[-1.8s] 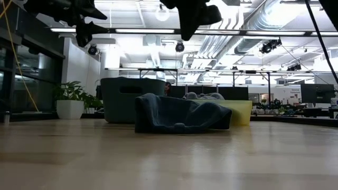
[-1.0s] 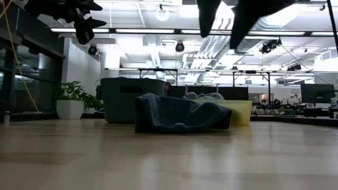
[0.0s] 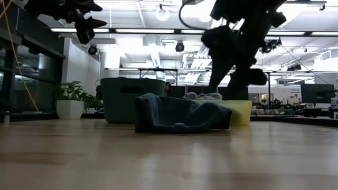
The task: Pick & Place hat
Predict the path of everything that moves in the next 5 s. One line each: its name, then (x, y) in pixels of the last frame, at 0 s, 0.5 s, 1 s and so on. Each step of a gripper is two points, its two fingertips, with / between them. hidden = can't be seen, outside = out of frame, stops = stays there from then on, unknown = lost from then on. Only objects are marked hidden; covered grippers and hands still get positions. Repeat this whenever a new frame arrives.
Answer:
blue denim cap: (181, 115) (181, 115) (180, 115) (177, 114) (174, 114) (173, 114) (172, 104) (170, 88) (168, 71) (176, 44) (193, 15)
robot's left gripper: (105, 23)/(102, 10) (106, 24)/(102, 11) (106, 24)/(102, 11) (106, 24)/(102, 11) (106, 25)/(103, 12) (106, 26)/(104, 13) (107, 29)/(105, 17) (108, 30)/(106, 19) (108, 30)/(106, 18) (108, 31)/(107, 19) (109, 32)/(109, 20)
robot's right gripper: (211, 88)/(223, 98) (204, 103)/(216, 113) (201, 109)/(213, 120) (199, 111)/(211, 121) (198, 110)/(211, 120) (200, 112)/(209, 119) (204, 115)/(205, 116) (205, 115)/(205, 115) (201, 90)/(201, 91) (205, 44)/(206, 45) (218, 19)/(218, 19)

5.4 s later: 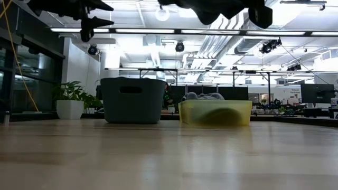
blue denim cap: (206, 3) (214, 0) (214, 0) (208, 1) (204, 3) (195, 11) (181, 26) (175, 28) (172, 28) (168, 28) (164, 26)
robot's left gripper: (114, 23)/(113, 11) (125, 20)/(124, 7) (133, 10)/outside (144, 17)/(144, 4) outside (150, 4)/(149, 8) outside/(148, 10) (156, 16)/(152, 27) (159, 7)/(155, 18) (161, 15)/(156, 26) (160, 15)/(155, 26)
robot's right gripper: (221, 7)/(221, 7) (221, 1)/(221, 2) outside (220, 8)/(220, 9) (219, 10)/(219, 10) (210, 9)/(210, 10) (198, 27)/(198, 27) (194, 29)/(194, 30) (195, 32)/(195, 33) (184, 31)/(184, 32) (179, 22)/(179, 23)

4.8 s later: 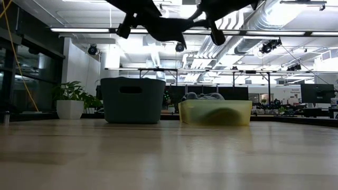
blue denim cap: (166, 27) (162, 23) (161, 23) (156, 26) (151, 28) (151, 27) (151, 26) (152, 25) (153, 25) (154, 26) (156, 30)
robot's left gripper: (160, 15)/(155, 26) (158, 18)/(155, 25) (155, 20)/(155, 20) (155, 10)/(155, 10) (153, 13)/(153, 13) (152, 11)/(152, 11) (152, 12)/(152, 12) (152, 11)/(152, 11) (153, 11)/(153, 11) (153, 11)/(153, 11) (156, 9)/(156, 11)
robot's right gripper: (181, 26)/(181, 27) (178, 19)/(178, 20) (178, 19)/(178, 19) (179, 10)/(181, 18) outside/(197, 8) outside outside (156, 5)/(162, 4) (156, 14)/(161, 12) (159, 16)/(160, 16) (161, 19)/(161, 19)

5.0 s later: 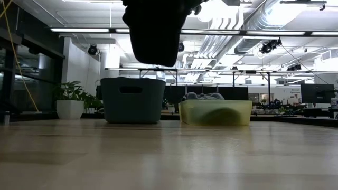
blue denim cap: (156, 30) (160, 32) (165, 35) (150, 43) (139, 57) (136, 76) (140, 75) (141, 79) stops
robot's left gripper: (156, 9)/(156, 11) (152, 5)/(153, 13) (122, 5)/(124, 6) (115, 23)/(116, 21) (111, 35)/(112, 33) (106, 36)/(108, 34) (108, 33)/(110, 29) (108, 33)/(110, 30) (108, 34)/(110, 30) (108, 34)/(109, 29) (108, 34)/(108, 28)
robot's right gripper: (161, 19)/(161, 19) (173, 24)/(173, 24) (169, 22)/(169, 22) (157, 30)/(157, 30) (146, 42)/(146, 42) (144, 64)/(144, 64) (148, 66)/(148, 66) (151, 67)/(151, 67) (144, 81)/(144, 81) (142, 85)/(142, 85) (142, 70)/(144, 74)

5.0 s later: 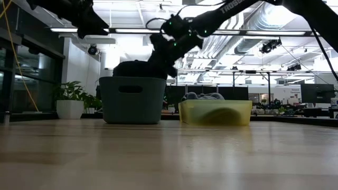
blue denim cap: (139, 80) (139, 81) (139, 81) (139, 82) (138, 86) (138, 87) (138, 87) (138, 87) (138, 87) (137, 90) (136, 95)
robot's left gripper: (108, 34)/(108, 28) (107, 35)/(108, 28) (107, 35)/(108, 28) (108, 32)/(108, 24) (107, 32)/(106, 23) (107, 37)/(107, 29) (120, 49)/(121, 42) (137, 59)/(141, 54) (140, 72)/(140, 72) (133, 79)/(133, 79) (132, 102)/(132, 102)
robot's right gripper: (142, 70)/(144, 74) (144, 44)/(148, 52) (144, 55)/(144, 55) (141, 70)/(141, 70) (140, 89)/(140, 89) (138, 78)/(138, 78) (156, 54)/(156, 54) (203, 33)/(203, 33) (232, 36)/(232, 36) (240, 45)/(240, 45) (237, 45)/(237, 45)

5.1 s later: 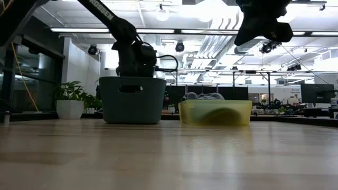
robot's left gripper: (132, 104)/(132, 104) (132, 110)/(132, 110) (130, 96)/(130, 96) (141, 77)/(141, 77) (156, 32)/(156, 32) (141, 21)/(141, 21) (115, 31)/(115, 31) (99, 28)/(99, 28) (92, 33)/(92, 33) (92, 28)/(92, 28) (92, 28)/(92, 28)
robot's right gripper: (237, 45)/(237, 45) (236, 44)/(236, 44) (236, 43)/(236, 43) (237, 43)/(237, 43) (245, 30)/(245, 30) (252, 39)/(252, 39) (247, 40)/(247, 40) (256, 24)/(256, 24) (265, 28)/(265, 28) (263, 49)/(263, 49) (262, 49)/(262, 49)

